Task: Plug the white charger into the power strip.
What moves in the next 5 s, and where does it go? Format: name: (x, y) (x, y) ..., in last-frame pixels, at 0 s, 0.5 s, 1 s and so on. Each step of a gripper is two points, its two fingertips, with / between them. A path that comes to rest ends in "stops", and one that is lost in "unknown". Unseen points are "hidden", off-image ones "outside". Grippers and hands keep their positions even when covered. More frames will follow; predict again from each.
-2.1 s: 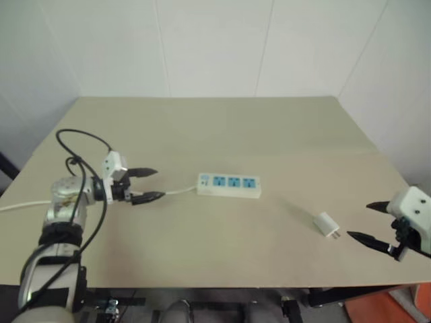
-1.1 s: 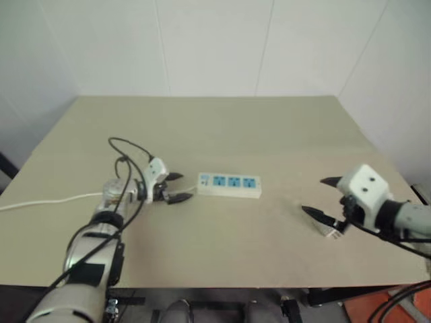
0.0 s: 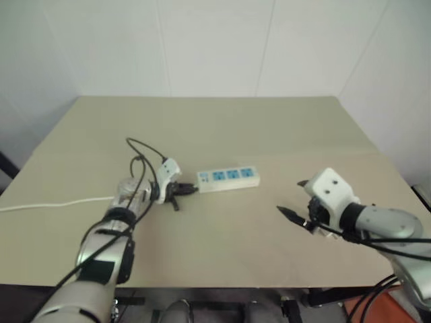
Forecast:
white power strip: (228, 179) (248, 205) (249, 209) (250, 209) (249, 209) (248, 209) (248, 210) (248, 217) (250, 230) (251, 236) (252, 237)
left gripper: (195, 185)/(199, 189) (211, 213)/(215, 218) (215, 213)/(223, 238) (205, 178)/(213, 201) (219, 192)/(224, 217) (223, 195)/(228, 219) (223, 198)/(228, 220) (223, 204)/(225, 227) (224, 213)/(224, 239) (226, 218)/(225, 244) (226, 219)/(226, 245)
right gripper: (297, 184)/(276, 206) (292, 186)/(272, 206) (295, 186)/(275, 206) (297, 185)/(277, 205) (302, 186)/(280, 206) (303, 187)/(281, 206) (307, 184)/(286, 202) (317, 188)/(300, 204) (323, 202)/(310, 215) (324, 208)/(310, 220) (326, 214)/(310, 227)

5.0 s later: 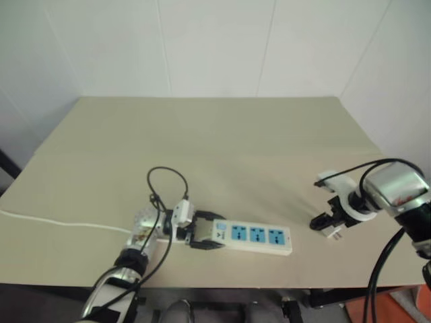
white power strip: (252, 237) (252, 237) (247, 227) (242, 220) (240, 221) (238, 221) (235, 221) (234, 221) stops
white charger: (327, 225) (330, 225) (296, 185) (251, 180) (233, 191) (228, 196) (223, 202) (223, 205) (223, 207) (222, 209) (222, 212)
left gripper: (226, 219)/(226, 245) (226, 219)/(226, 245) (222, 212)/(223, 237) (217, 208)/(220, 231) (215, 208)/(219, 232) (213, 208)/(217, 232) (210, 208)/(214, 232) (209, 209)/(213, 232) stops
right gripper: (326, 214)/(310, 227) (325, 215)/(317, 223) (292, 176)/(282, 185) (250, 169)/(242, 180) (232, 179)/(225, 190) (227, 185)/(221, 196) (222, 191)/(216, 202) (221, 194)/(215, 205) (222, 196)/(216, 207) (220, 199)/(214, 211) (220, 201)/(215, 213)

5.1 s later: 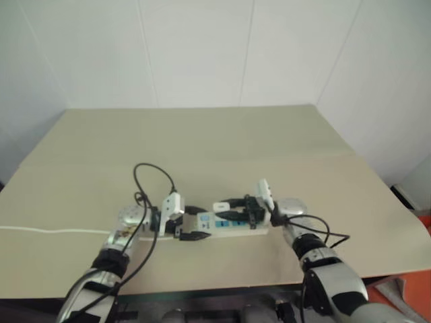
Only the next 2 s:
left gripper: (207, 211)/(212, 235) (206, 213)/(210, 236) (204, 214)/(208, 237) (203, 212)/(206, 235) (201, 205)/(203, 230)
right gripper: (220, 202)/(215, 214) (222, 200)/(218, 216) (226, 197)/(222, 218) (230, 197)/(227, 220) (236, 197)/(234, 222)

